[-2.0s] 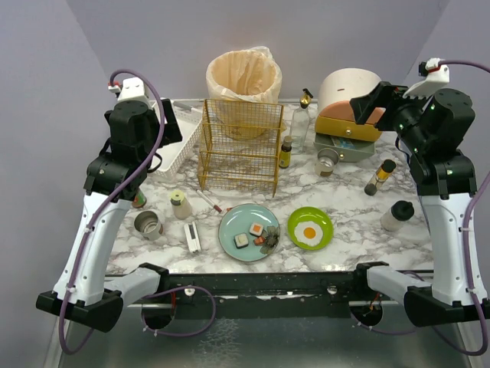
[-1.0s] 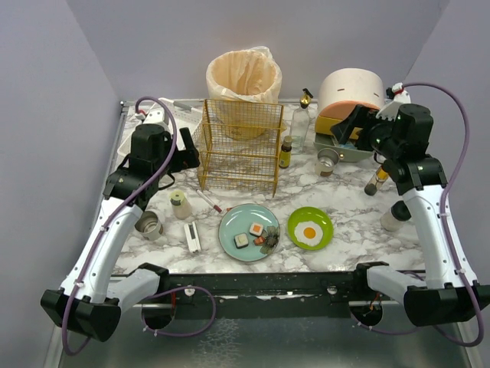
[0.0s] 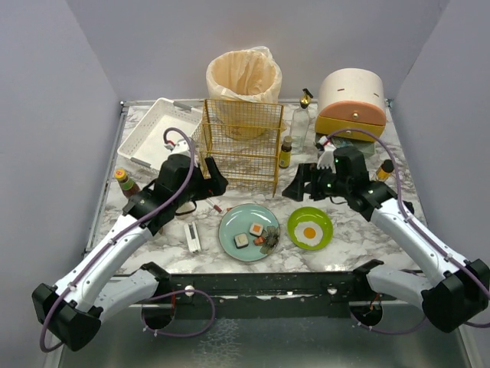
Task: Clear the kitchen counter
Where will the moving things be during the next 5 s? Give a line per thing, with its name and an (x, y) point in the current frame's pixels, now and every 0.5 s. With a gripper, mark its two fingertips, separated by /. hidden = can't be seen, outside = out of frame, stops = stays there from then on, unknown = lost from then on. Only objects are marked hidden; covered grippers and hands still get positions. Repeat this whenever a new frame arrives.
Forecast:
teal flower plate: (249, 232) (249, 232) (249, 232) (249, 232) (253, 232) (253, 231) (253, 230) (253, 229) (250, 219) (246, 207) (241, 199)
pale-centred sushi roll: (241, 241) (241, 241) (241, 241) (241, 241) (243, 239) (243, 238) (242, 237) (241, 236) (238, 224) (233, 211) (228, 204)
orange-centred sushi roll: (256, 229) (256, 229) (256, 229) (256, 229) (259, 229) (259, 228) (259, 228) (259, 228) (257, 217) (254, 205) (250, 198)
small red-orange food piece: (259, 241) (259, 241) (259, 241) (259, 241) (261, 240) (260, 240) (257, 240) (255, 240) (251, 230) (246, 219) (242, 212)
robot's left gripper: (202, 185)/(226, 181) (219, 221)/(243, 218) (216, 230)/(236, 227) (216, 238)/(230, 235) (222, 237)/(227, 236) (225, 236)/(230, 234) (226, 235)/(231, 233) (218, 227)/(234, 224) (210, 205)/(235, 199) (195, 184)/(222, 174) (195, 183)/(218, 172)
robot's right gripper: (284, 192)/(302, 189) (278, 210)/(294, 210) (274, 212)/(286, 213) (275, 217)/(284, 217) (273, 220)/(280, 221) (271, 220)/(277, 221) (272, 220)/(275, 220) (274, 218)/(275, 218) (276, 219)/(276, 219) (272, 198)/(272, 198) (267, 189)/(267, 189)

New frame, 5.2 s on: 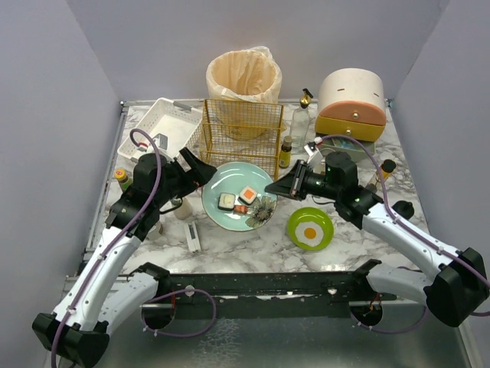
teal flower plate: (240, 196) (239, 189) (240, 185) (241, 186) (243, 187) (244, 187) (245, 186) (254, 182) (242, 137) (243, 89) (253, 59)
pale-centred sushi roll: (227, 202) (226, 195) (226, 190) (228, 191) (230, 192) (231, 192) (232, 192) (240, 186) (227, 139) (229, 89) (240, 58)
orange-centred sushi roll: (248, 195) (247, 189) (247, 184) (249, 186) (251, 187) (253, 186) (253, 186) (261, 183) (249, 139) (249, 92) (258, 64)
small red-orange food piece: (240, 209) (240, 202) (240, 198) (242, 200) (244, 201) (245, 201) (246, 200) (252, 195) (238, 151) (233, 106) (238, 75)
robot's left gripper: (197, 179)/(216, 169) (209, 180)/(218, 175) (217, 176)/(217, 176) (220, 177)/(221, 176) (222, 177)/(222, 176) (223, 176)/(224, 176) (220, 175)/(228, 170) (202, 153)/(220, 145) (174, 147)/(200, 138) (169, 156)/(195, 146) (171, 160)/(197, 148)
robot's right gripper: (267, 188)/(267, 188) (266, 182)/(266, 182) (265, 179)/(265, 179) (263, 177)/(268, 181) (264, 178)/(269, 182) (262, 182)/(264, 184) (265, 181)/(265, 181) (274, 180)/(275, 180) (265, 142)/(266, 142) (261, 96)/(262, 97) (271, 68)/(272, 69)

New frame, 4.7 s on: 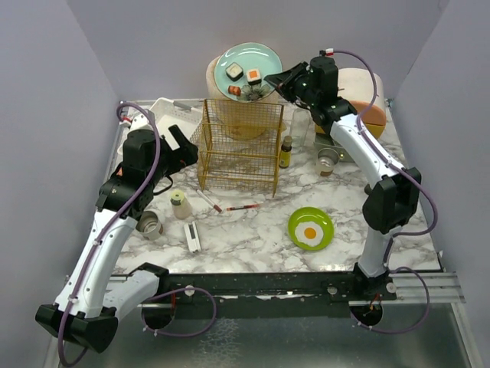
teal flower plate: (248, 72) (256, 51) (258, 57) (258, 49) (258, 41) (262, 34) (257, 75) (251, 116) (249, 121) (249, 125) (248, 133)
pale-centred sushi roll: (234, 71) (243, 48) (244, 62) hidden hidden hidden hidden hidden hidden hidden hidden
orange-centred sushi roll: (253, 76) (260, 55) (258, 67) hidden hidden hidden hidden hidden hidden hidden hidden
small red-orange food piece: (234, 90) (240, 65) (246, 77) hidden hidden hidden hidden hidden hidden hidden hidden
robot's left gripper: (170, 158)/(196, 147) (171, 161)/(197, 150) (172, 163)/(198, 152) (172, 164)/(199, 153) (172, 165)/(199, 154) (169, 138)/(196, 128) (191, 111)/(216, 105) (207, 122)/(229, 118) (220, 123)/(228, 121) (225, 126)/(229, 125) (225, 127)/(229, 126)
robot's right gripper: (266, 79)/(267, 80) (272, 60)/(273, 61) (274, 62)/(275, 63) (275, 46)/(276, 46) (275, 40)/(276, 40) (280, 36)/(281, 36) (276, 77)/(277, 77) (274, 112)/(274, 113) (269, 118)/(269, 119) (270, 121)/(270, 121) (274, 120)/(283, 122)

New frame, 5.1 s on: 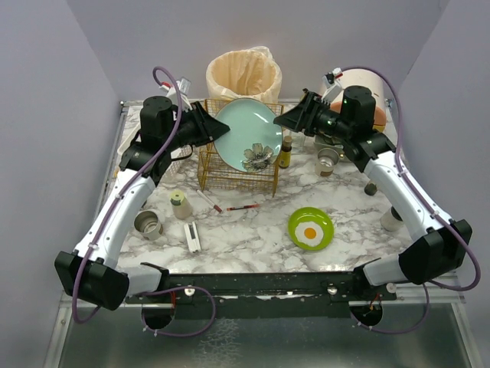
teal flower plate: (247, 135) (236, 130) (188, 97) (162, 88) (158, 96) (165, 106) (168, 116) (170, 120) (172, 122) (177, 131) (177, 131)
robot's left gripper: (225, 127)/(228, 126) (214, 124)/(217, 123) (166, 98)/(169, 95) (141, 91)/(143, 88) (138, 98)/(141, 95) (146, 105)/(148, 103) (150, 112)/(153, 110) (153, 117)/(156, 115) (152, 117)/(158, 114) (149, 117)/(162, 111) (150, 115)/(164, 108)
robot's right gripper: (275, 120)/(285, 122) (285, 117)/(297, 119) (290, 120)/(303, 121) (293, 125)/(306, 126) (295, 128)/(309, 129) (296, 130)/(310, 131) (297, 134)/(311, 134) stops

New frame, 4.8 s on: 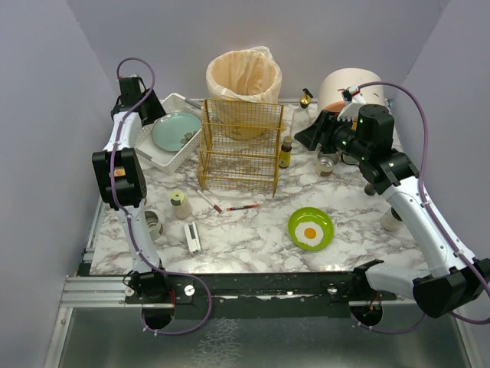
lime green plate: (310, 228) (310, 228) (310, 228) (310, 228) (306, 227) (300, 225) (295, 224) (288, 220) (279, 209) (277, 202) (276, 203)
fried egg: (309, 233) (309, 233) (309, 233) (309, 233) (305, 232) (299, 230) (294, 229) (287, 225) (279, 215) (277, 208) (277, 209)
robot's left gripper: (151, 120)/(163, 113) (147, 99)/(165, 89) (158, 123)/(181, 112) (167, 140)/(190, 130) (172, 143)/(194, 134) (175, 146)/(197, 137) (186, 148)/(205, 141) (206, 151)/(224, 148) (230, 173)/(248, 173) (240, 177)/(256, 178) (243, 175)/(259, 174)
robot's right gripper: (297, 135)/(311, 135) (302, 138)/(319, 138) (310, 175)/(329, 180) (326, 207)/(343, 217) (322, 222)/(334, 231) (320, 227)/(322, 229) (315, 227)/(315, 227) (307, 228)/(307, 228) (301, 208)/(301, 208) (298, 196)/(298, 197) (298, 200)/(299, 200)

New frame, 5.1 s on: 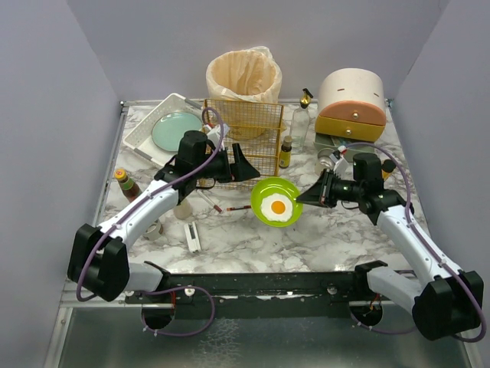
lime green plate: (276, 202) (275, 195) (273, 189) (272, 168) (264, 123) (253, 91) (242, 63) (234, 53) (238, 52) (218, 60) (165, 76)
fried egg: (276, 208) (275, 201) (274, 195) (273, 174) (266, 129) (256, 96) (245, 68) (234, 60) hidden hidden hidden
robot's left gripper: (245, 175)/(260, 174) (253, 179)/(261, 179) (259, 177)/(260, 177) (259, 165)/(260, 164) (246, 111)/(246, 111) (239, 75)/(239, 75) (223, 62)/(223, 62) (215, 49)/(216, 49) (218, 43)/(219, 44) (200, 49)/(201, 49) (138, 66)/(138, 65)
robot's right gripper: (298, 199)/(298, 199) (296, 187)/(296, 188) (296, 186)/(296, 187) (296, 177)/(303, 181) (302, 178)/(312, 182) (306, 182)/(317, 185) (309, 184)/(320, 187) (311, 187)/(324, 189) (312, 188)/(325, 190) (311, 186)/(324, 189) (310, 184)/(322, 187)

